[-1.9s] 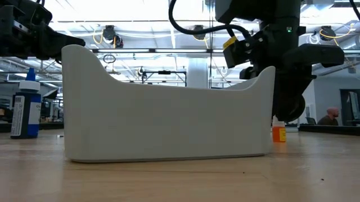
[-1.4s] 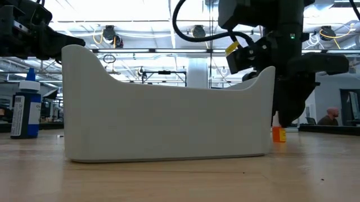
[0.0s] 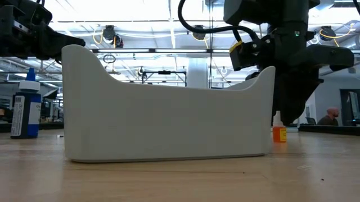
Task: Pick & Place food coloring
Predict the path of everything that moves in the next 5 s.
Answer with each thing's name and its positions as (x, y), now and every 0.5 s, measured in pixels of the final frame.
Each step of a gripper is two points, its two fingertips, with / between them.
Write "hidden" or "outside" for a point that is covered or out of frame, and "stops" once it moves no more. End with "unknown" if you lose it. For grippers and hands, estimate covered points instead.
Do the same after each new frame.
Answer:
small orange bottle with yellow label: (279, 129) (254, 112) (229, 95) (204, 77) hidden hidden hidden hidden hidden hidden hidden
white plastic bin: (168, 112) (168, 112) (168, 112) (168, 112) (168, 112) (168, 112) (170, 112) (172, 112) (176, 112) (180, 113) (184, 113)
robot's right gripper: (283, 126)/(274, 124) (279, 122)/(276, 122) (236, 48)/(233, 50) (205, 73)/(202, 74) (205, 101)/(202, 101) (210, 115)/(207, 115) (207, 115)/(204, 115) (209, 124)/(206, 123) (215, 126)/(202, 125) (204, 98)/(192, 100) (229, 62)/(220, 65)

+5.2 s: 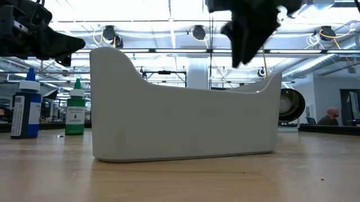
robot's right gripper: (242, 66)/(234, 67) (261, 106)/(254, 106) (262, 119)/(256, 118) (258, 118)/(252, 117) (259, 119)/(254, 118) (258, 122)/(253, 121) (260, 123)/(255, 121) (258, 123)/(257, 122) (244, 87)/(242, 87) (214, 57)/(212, 57) (195, 95)/(193, 95)

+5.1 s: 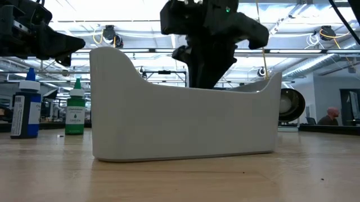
robot's right gripper: (195, 99)/(193, 99) (194, 118)/(191, 117) (195, 118)/(191, 118) (191, 106)/(181, 106) (211, 69)/(204, 70) (233, 101)/(228, 100) (230, 114)/(225, 113) (227, 117)/(223, 116) (229, 121)/(225, 119) stops

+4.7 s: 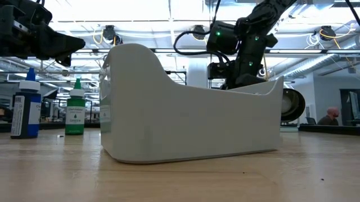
robot's right gripper: (227, 121)/(225, 120) (227, 119)/(226, 119) (214, 58)/(213, 58) (209, 79)/(207, 80) (213, 110)/(211, 110) (213, 110)/(209, 110) (212, 110)/(208, 110) (213, 106)/(205, 107) (227, 73)/(221, 74) (245, 109)/(238, 110) (240, 116)/(233, 116)

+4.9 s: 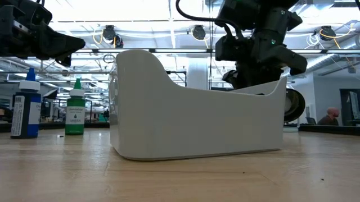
small white-capped bottle: hidden hidden hidden hidden hidden (245, 101) (245, 113) hidden hidden hidden hidden
robot's right gripper: (240, 114)/(233, 114) (239, 123)/(233, 122) (237, 122)/(235, 122) (228, 74)/(226, 74) (233, 45)/(230, 47) (246, 92)/(242, 93) (246, 111)/(243, 111) (246, 121)/(243, 121) (248, 121)/(241, 121) (245, 107)/(238, 109) (244, 73)/(233, 79)

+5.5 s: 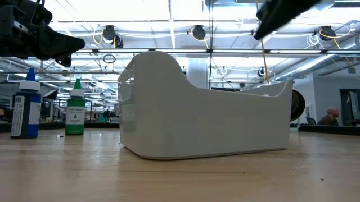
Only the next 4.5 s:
robot's left gripper: (87, 42)/(86, 42) (87, 42)/(86, 41) (87, 42)/(86, 41) (87, 42)/(86, 41) (87, 42)/(86, 41) (92, 49)/(92, 48) (110, 51)/(110, 50) (112, 49)/(112, 49) (88, 74)/(89, 74) (78, 89)/(83, 88)
robot's right gripper: (260, 29)/(253, 35) (270, 51)/(265, 55) (266, 62)/(264, 65) (265, 62)/(265, 64) (271, 71)/(272, 73) (270, 64)/(272, 66) stops

